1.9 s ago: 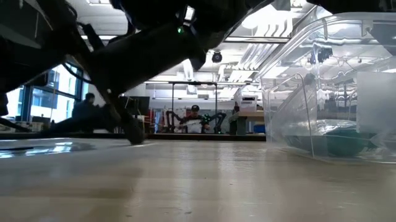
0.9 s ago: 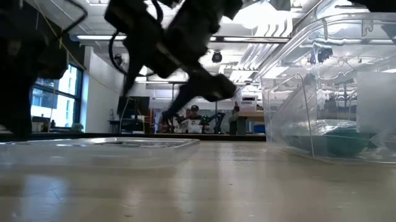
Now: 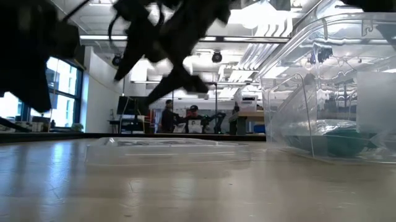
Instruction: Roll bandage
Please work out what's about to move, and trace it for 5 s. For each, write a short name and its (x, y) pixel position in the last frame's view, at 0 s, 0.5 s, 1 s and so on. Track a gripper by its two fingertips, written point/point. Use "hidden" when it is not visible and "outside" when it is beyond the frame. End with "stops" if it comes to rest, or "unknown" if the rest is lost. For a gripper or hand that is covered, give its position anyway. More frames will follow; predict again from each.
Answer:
clear plastic lid with black handle: (167, 151) (167, 151) (166, 151) (159, 152) (143, 154) (110, 155) (74, 157) (72, 157) (45, 156) (46, 156) (70, 157)
left gripper: (48, 111)/(41, 112) (52, 123)/(45, 125) (56, 136)/(50, 138) (58, 144)/(52, 147) (56, 148)/(50, 151) (46, 142)/(35, 144) (32, 142)/(22, 142) (30, 123)/(24, 123) (15, 117)/(8, 119) (6, 146)/(1, 148) (39, 146)/(32, 149)
right gripper: (145, 104)/(115, 80) (146, 119)/(117, 101) (148, 134)/(119, 122) (143, 143)/(113, 132) (129, 142)/(95, 125) (106, 146)/(70, 131) (75, 147)/(40, 125) (67, 146)/(34, 125) (53, 131)/(19, 104) (50, 141)/(17, 111) (58, 145)/(25, 113)

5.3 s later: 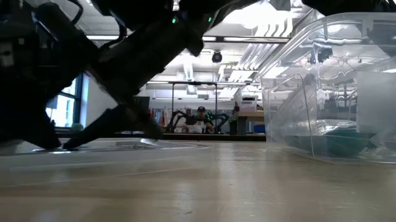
clear plastic lid with black handle: (84, 158) (74, 157) (89, 156) (120, 156) (131, 155) (127, 155) (126, 155) (126, 154) (126, 153) (122, 148) (92, 142)
left gripper: (59, 146)/(50, 149) (46, 131)/(38, 131) (17, 132)/(9, 135) (34, 148)/(26, 151) (42, 156)/(34, 161) (35, 157)/(27, 162) (49, 151)/(42, 155) (64, 145)/(58, 148) (79, 141)/(73, 143) (82, 135)/(76, 137) (84, 130)/(78, 133)
right gripper: (63, 147)/(30, 114) (94, 117)/(62, 93) (79, 131)/(44, 110) (102, 146)/(66, 137) (111, 146)/(76, 138) (106, 145)/(76, 129) (106, 144)/(80, 125) (106, 143)/(85, 120) (107, 143)/(89, 118) (101, 136)/(86, 111) (89, 127)/(70, 95)

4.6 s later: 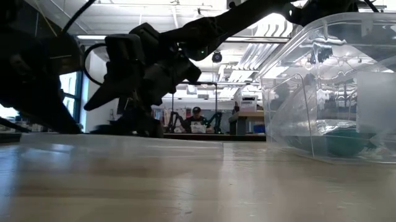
clear plastic lid with black handle: (121, 147) (85, 141) (58, 141) (65, 153) (65, 153) (65, 153) (103, 63) (203, 34) (316, 26) (326, 30) (335, 35)
left gripper: (82, 133)/(76, 136) (84, 129)/(79, 133) (88, 124)/(82, 129) (90, 119)/(84, 124) outside outside outside outside outside outside outside
right gripper: (99, 134)/(85, 109) (86, 125)/(67, 92) (75, 119)/(52, 80) (75, 121)/(49, 92) (73, 117)/(43, 105) (70, 138)/(44, 137) (109, 71)/(88, 77) (202, 40)/(183, 51) (305, 25)/(287, 38) (319, 33)/(302, 42) (334, 41)/(316, 46)

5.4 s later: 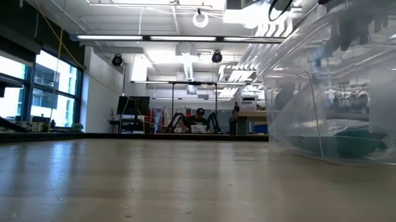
clear plastic lid with black handle: (343, 38) (343, 39) (343, 40) (339, 42) (328, 47) (334, 50) (334, 50) (334, 50) (363, 60) (350, 62) (305, 68)
clear plastic bin: (343, 92) (343, 92) (343, 92) (340, 93) (331, 96) (337, 97) (337, 97) (337, 97) (365, 100) (353, 101) (308, 104)
green bandage in plastic bag: (340, 140) (340, 140) (340, 140) (334, 140) (321, 139) (333, 139) (333, 139) (333, 139) (365, 139) (348, 139) (297, 137)
left gripper: outside outside outside outside (301, 54)/(297, 58) (243, 20)/(239, 23) (234, 21)/(230, 25) (225, 23)/(221, 27) (222, 24)/(219, 28) (222, 23)/(218, 28) outside
right gripper: (345, 48)/(328, 49) outside outside outside (380, 46)/(359, 42) (348, 17)/(335, 9) (339, 34)/(322, 29) (330, 51)/(309, 48) (345, 57)/(332, 56) (337, 54)/(331, 54) (294, 64)/(289, 64)

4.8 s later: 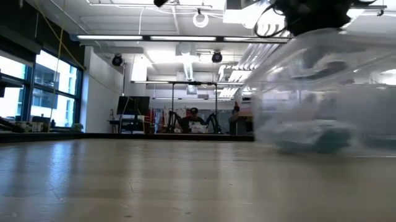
clear plastic lid with black handle: (323, 60) (278, 80) (269, 84) stops
clear plastic bin: (328, 101) (278, 109) (269, 111) stops
green bandage in plastic bag: (314, 138) (271, 135) (263, 135) stops
left gripper: outside outside outside outside outside outside outside (114, 23)/(113, 27) (115, 39)/(114, 43) (115, 52)/(113, 56) (106, 52)/(104, 57)
right gripper: (312, 67)/(306, 67) (267, 60)/(262, 61) outside outside outside outside outside outside (337, 4)/(335, 2) (325, 14)/(324, 10) (324, 17)/(323, 13)

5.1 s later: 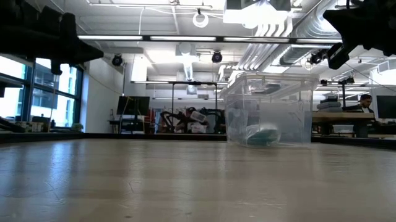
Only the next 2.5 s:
left gripper: (104, 52)/(103, 57) (102, 54)/(100, 59) (100, 56)/(98, 60) stops
right gripper: (324, 17)/(323, 14) (322, 30)/(320, 26) (319, 42)/(317, 38) (316, 55)/(314, 51) stops

